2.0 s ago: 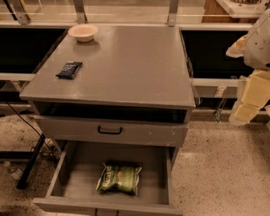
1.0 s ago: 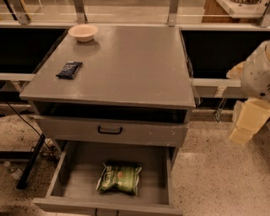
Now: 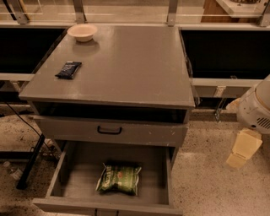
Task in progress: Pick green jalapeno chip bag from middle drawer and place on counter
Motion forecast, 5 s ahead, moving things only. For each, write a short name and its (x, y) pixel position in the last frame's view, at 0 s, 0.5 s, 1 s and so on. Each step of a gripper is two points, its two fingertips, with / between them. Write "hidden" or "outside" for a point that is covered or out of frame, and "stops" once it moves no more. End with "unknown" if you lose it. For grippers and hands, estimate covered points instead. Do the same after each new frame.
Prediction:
robot gripper: (227, 108)/(230, 166) (222, 113)/(224, 170) (213, 119)/(214, 175) (202, 126)/(201, 180) (191, 130)/(191, 180) (187, 134)/(185, 180) (192, 137)/(187, 186) (184, 140)/(180, 186) (180, 142)/(175, 186) (177, 144)/(170, 187) (171, 150)/(163, 191)

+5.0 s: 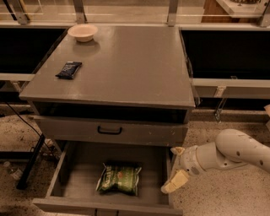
robot gripper: (171, 150)/(163, 191) (170, 154)/(161, 194) (168, 155)/(159, 195) (165, 156)/(155, 194) (161, 157)/(151, 194) (158, 158)/(148, 193) (154, 159)/(145, 192) (148, 162)/(142, 195) (147, 163)/(140, 197) (145, 163)/(138, 196) (143, 162)/(134, 193)

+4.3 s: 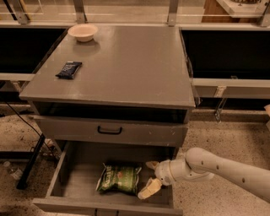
robot gripper: (146, 164)/(140, 197) (144, 162)/(135, 194) (141, 161)/(131, 192) (138, 161)/(127, 190) (136, 161)/(126, 191) (135, 160)/(124, 191) (132, 159)/(121, 191) (129, 160)/(120, 191) (127, 160)/(118, 192) (126, 160)/(116, 191) (124, 159)/(114, 191)

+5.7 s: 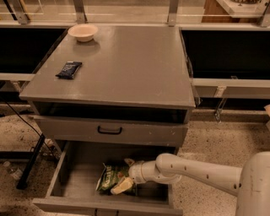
green jalapeno chip bag: (119, 179) (119, 179) (118, 181) (117, 183) (117, 183) (118, 183) (124, 181) (131, 176) (141, 171) (144, 173) (147, 175)
robot gripper: (125, 160)/(112, 192) (124, 161)/(110, 194) (120, 165)/(111, 189) (116, 170)/(111, 182) (116, 172)/(111, 180) (117, 171)/(112, 179) (122, 169)/(118, 177) (129, 166)/(125, 173) (138, 161)/(135, 168) (141, 163)/(138, 171) (143, 165)/(141, 174)

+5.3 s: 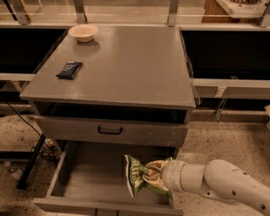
green jalapeno chip bag: (149, 176) (151, 162) (153, 147) (155, 138) (154, 140) (157, 134) (163, 130) (170, 125) (169, 121) (165, 117) (161, 113)
robot gripper: (145, 167)/(143, 175) (147, 152)/(145, 162) (150, 137)/(147, 148) (151, 127)/(149, 138) (151, 130)/(148, 141) (154, 125)/(150, 136) (159, 120)/(155, 131) (165, 115)/(161, 127) (165, 111)/(161, 123) (161, 106)/(157, 118) (157, 101)/(153, 113)

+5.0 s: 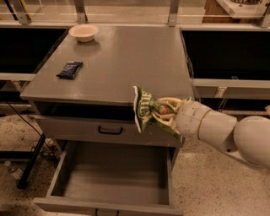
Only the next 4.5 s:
green jalapeno chip bag: (161, 113) (160, 112) (167, 91) (167, 82) (160, 82) (149, 82) (141, 78) (131, 78) (121, 78) (114, 74)
robot gripper: (157, 101)/(153, 113) (157, 100)/(152, 112) (163, 81)/(159, 95) (163, 71)/(158, 85) (157, 72)/(152, 86) (145, 72)/(141, 85) (138, 70)/(134, 82) (128, 69)/(125, 81) (118, 69)/(115, 80) (111, 66)/(109, 78)

